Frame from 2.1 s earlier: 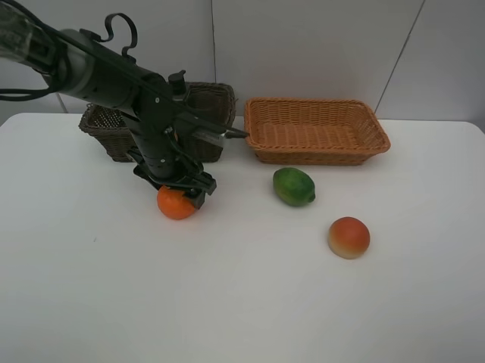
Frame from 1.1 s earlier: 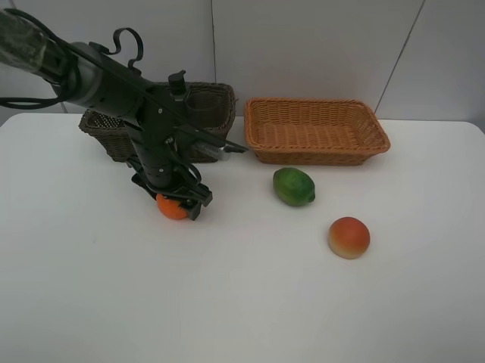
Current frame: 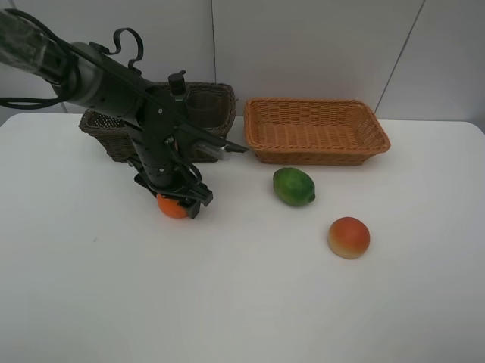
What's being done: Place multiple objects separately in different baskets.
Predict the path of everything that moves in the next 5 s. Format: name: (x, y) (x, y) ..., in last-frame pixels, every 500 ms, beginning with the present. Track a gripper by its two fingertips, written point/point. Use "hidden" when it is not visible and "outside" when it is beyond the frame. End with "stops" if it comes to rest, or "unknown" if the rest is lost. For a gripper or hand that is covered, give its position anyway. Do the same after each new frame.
orange: (175, 200) (212, 171) (254, 134) (288, 97) (296, 98) (295, 113) (294, 121) (292, 116) (292, 127) (300, 137) (302, 139)
left gripper: (158, 200)/(192, 218) (195, 172)/(233, 189) (236, 134)/(276, 149) (271, 97)/(307, 110) (281, 99)/(308, 114) (282, 116)/(305, 132) (281, 123)/(305, 137) (277, 117)/(306, 128) (271, 115)/(307, 126) (268, 106)/(307, 121) (217, 73)/(262, 87)

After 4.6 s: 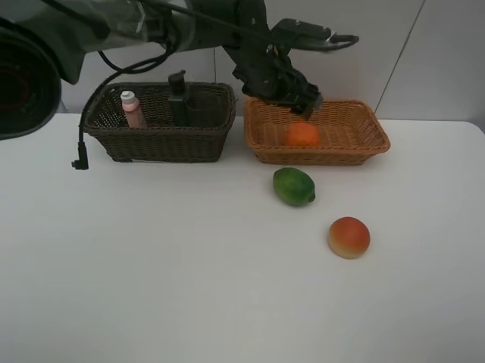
left gripper: (267, 102)/(307, 119) (198, 62)/(245, 75) (0, 62)/(28, 76) outside outside outside outside outside outside outside outside

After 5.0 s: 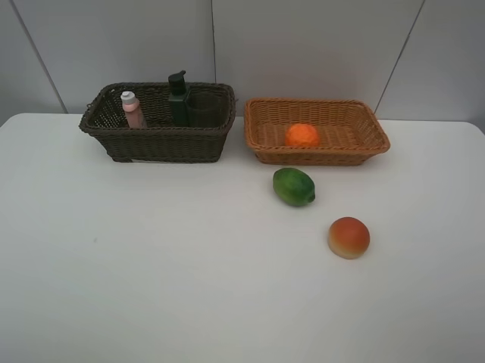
green lime: (294, 187) (294, 187) (294, 187) (294, 187) (294, 187) (294, 187) (294, 187) (291, 188) (288, 189) (296, 185) (309, 164)
right gripper: outside (377, 184)/(440, 181) (290, 178)/(346, 169) (278, 187)/(328, 172) (271, 194)/(317, 176) (270, 201)/(313, 182) (271, 211)/(313, 189) (274, 212)/(309, 192) (276, 209)/(305, 192) (282, 205)/(313, 188) (289, 181)/(329, 166)

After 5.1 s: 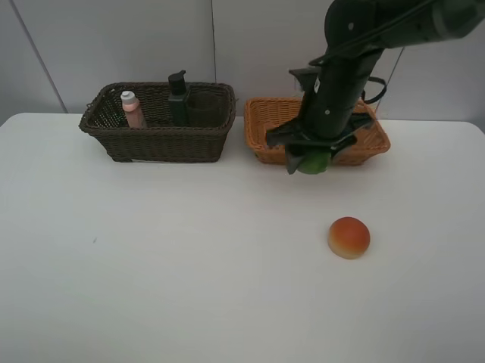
green lime: (312, 157) (349, 113) (346, 104) (337, 117) (324, 123) (322, 128) stops
right gripper: (290, 173)/(333, 159) (328, 124)/(367, 120) (328, 114)/(364, 113) (321, 124)/(355, 122) (319, 122)/(361, 122) (330, 124)/(377, 120) (323, 179)/(380, 176) (319, 219)/(380, 219) (320, 235)/(380, 238) (319, 246)/(374, 248) (327, 246)/(369, 245)

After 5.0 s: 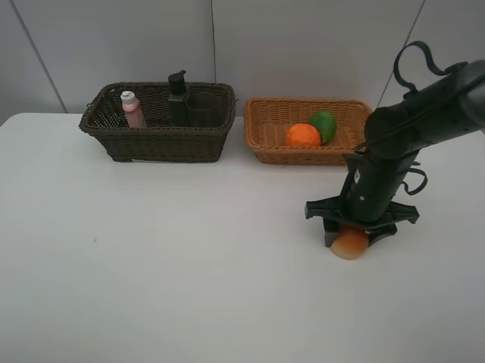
red-yellow peach: (349, 239) (349, 239) (352, 216) (335, 164) (301, 107) (273, 89) (268, 114) (270, 130) stops
right gripper: (328, 247)/(369, 245) (328, 247)/(369, 245) (331, 226)/(372, 222) (313, 174)/(354, 168) (280, 115)/(320, 109) (255, 94)/(291, 92) (252, 116)/(287, 112) (253, 123)/(293, 119) (258, 114)/(306, 108) (285, 120)/(340, 111) (373, 150)/(441, 144)

